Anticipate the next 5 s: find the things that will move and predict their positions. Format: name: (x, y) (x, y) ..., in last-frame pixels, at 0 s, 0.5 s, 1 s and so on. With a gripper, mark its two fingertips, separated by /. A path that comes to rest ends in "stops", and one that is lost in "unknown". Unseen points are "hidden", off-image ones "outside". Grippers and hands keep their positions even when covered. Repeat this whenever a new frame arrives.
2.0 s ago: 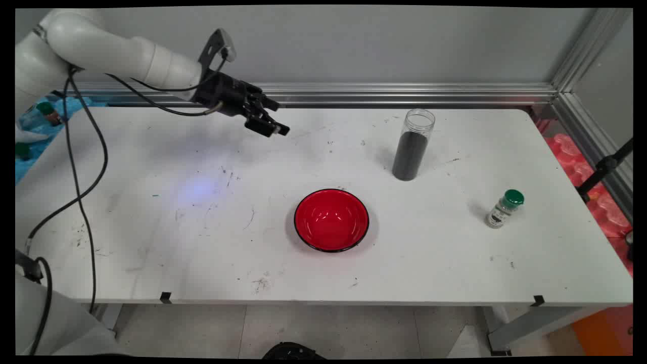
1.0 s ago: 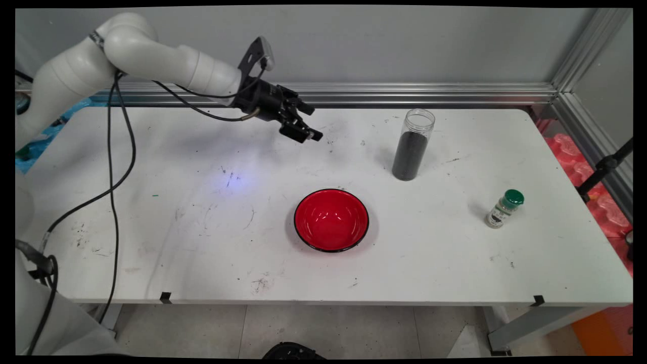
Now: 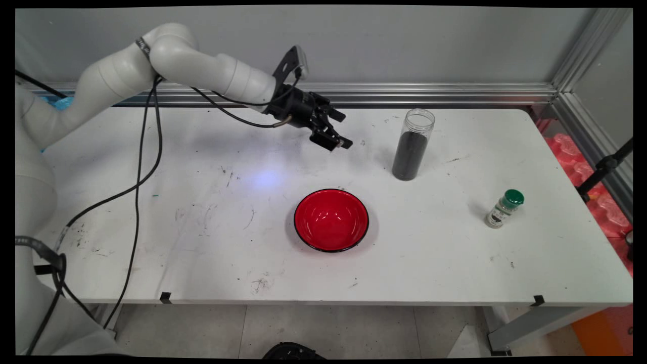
black two-finger gripper: (351, 145)/(344, 118) (363, 150)/(356, 122) (376, 155)/(369, 127) (387, 157)/(381, 130) (398, 159)/(393, 132) (406, 163)/(401, 136) (412, 167)/(407, 141) (413, 168)/(408, 145) (414, 165)/(409, 146) (414, 159)/(410, 142) (413, 151)/(409, 133)

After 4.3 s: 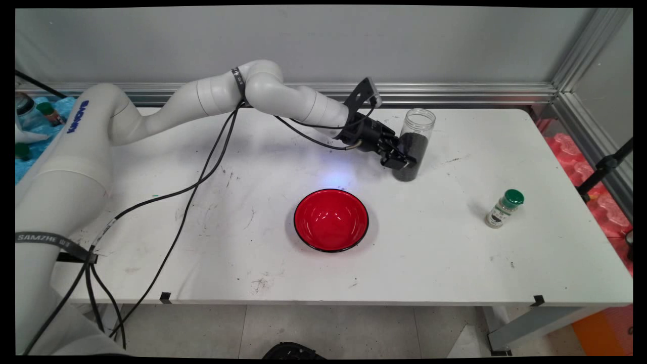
clear jar of dark granules: (413, 146) (412, 137) (411, 128) (410, 120) (393, 111) (374, 103) (358, 101) (347, 105) (340, 113) (336, 121) (333, 128)
black two-finger gripper: (414, 163)/(410, 147) (414, 155)/(409, 138) (413, 146)/(408, 129) (412, 138)/(407, 120) (395, 129)/(390, 111) (376, 123)/(371, 105) (359, 122)/(356, 103) (347, 127)/(346, 105) (339, 135)/(341, 111) (334, 143)/(339, 115) (331, 149)/(339, 118)

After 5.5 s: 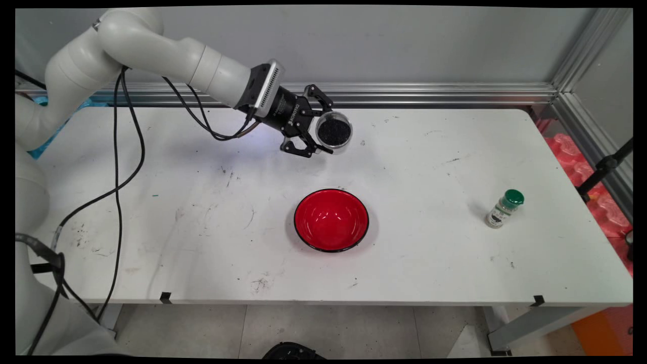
clear jar of dark granules: (333, 132) (333, 138) (334, 143) (336, 148) (337, 153) (339, 157) (342, 160) (344, 161) (345, 163) (348, 163) (351, 161)
black two-finger gripper: (332, 152)/(343, 119) (333, 153)/(346, 124) (334, 154)/(349, 129) (336, 154)/(350, 133) (339, 156)/(353, 138) (342, 157)/(356, 142) (346, 158)/(359, 145) (349, 159)/(362, 147) (351, 158)/(363, 149) (354, 155)/(366, 149) (357, 151)/(370, 149)

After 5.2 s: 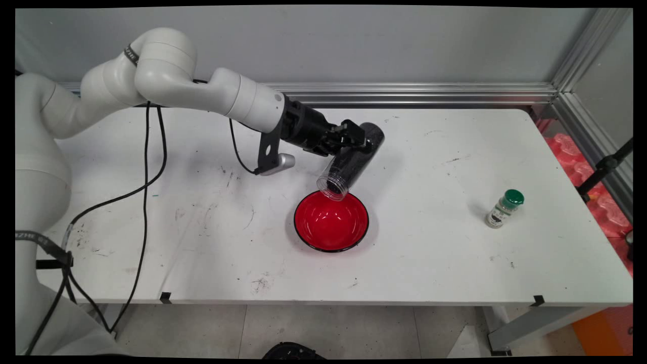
clear jar of dark granules: (352, 161) (354, 158) (356, 156) (357, 155) (358, 154) stops
black two-finger gripper: (359, 150)/(371, 149) (361, 146)/(373, 147) (364, 143)/(374, 145) (365, 141)/(376, 144) stops

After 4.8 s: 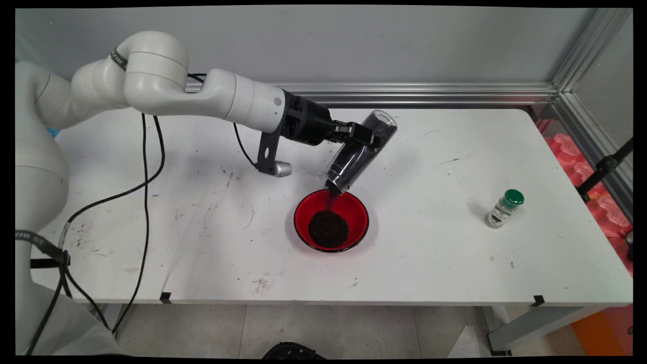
black two-finger gripper: (369, 139)/(379, 143) (369, 139)/(379, 143) (369, 140)/(379, 144) (369, 140)/(379, 144) (367, 139)/(377, 143) (364, 139)/(375, 140) (360, 139)/(373, 137) (359, 141)/(373, 133) (359, 143)/(375, 129) (361, 145)/(378, 126) (364, 147)/(381, 124)

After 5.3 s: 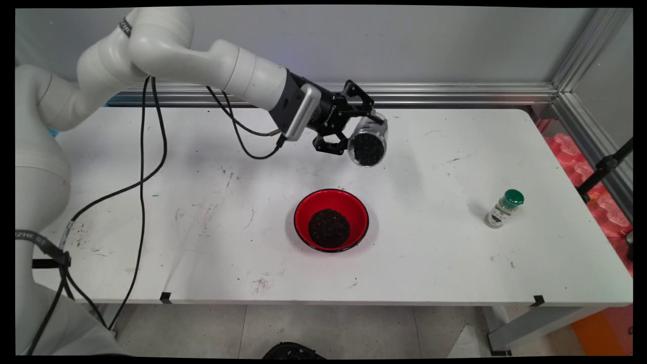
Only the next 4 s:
clear jar of dark granules: (368, 140) (379, 130) (390, 124) (399, 121) (408, 122) (416, 125) (423, 129) (427, 135) (429, 139)
black two-finger gripper: (366, 148)/(382, 122) (374, 148)/(388, 116) (383, 144)/(393, 116) (393, 144)/(399, 118) (404, 144)/(407, 120) (415, 145)/(414, 126) (424, 148)/(420, 132) (427, 153)/(423, 139) (430, 156)/(425, 143)

